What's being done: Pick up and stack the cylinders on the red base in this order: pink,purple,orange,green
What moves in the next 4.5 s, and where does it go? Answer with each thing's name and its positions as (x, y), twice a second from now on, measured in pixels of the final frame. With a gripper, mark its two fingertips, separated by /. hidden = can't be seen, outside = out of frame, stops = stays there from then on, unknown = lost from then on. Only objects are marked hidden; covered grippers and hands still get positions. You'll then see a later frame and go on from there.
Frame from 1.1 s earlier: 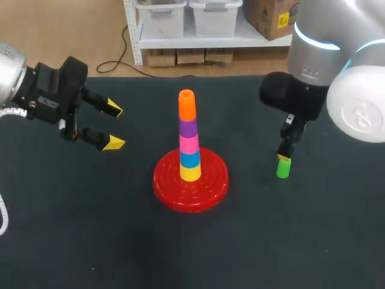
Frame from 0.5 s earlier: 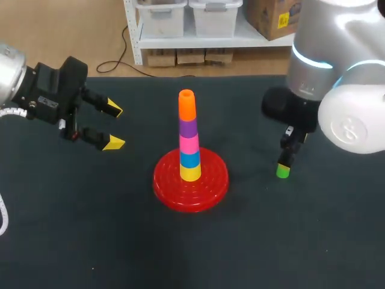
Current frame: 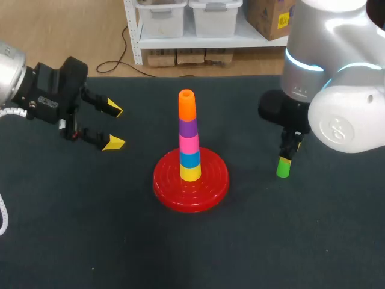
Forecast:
green cylinder: (283, 167) (283, 167) (283, 167) (280, 143) (251, 109) (215, 75) (203, 78) (192, 82) (188, 85) (186, 86)
robot's right gripper: (287, 160)/(293, 149) (285, 162)/(289, 154) (285, 163)/(288, 157) (281, 140)/(285, 133) (262, 90)/(265, 81) (215, 66)/(217, 57) (193, 67)/(195, 58) (191, 75)/(192, 66) (187, 79)/(189, 69) (186, 79)/(187, 70)

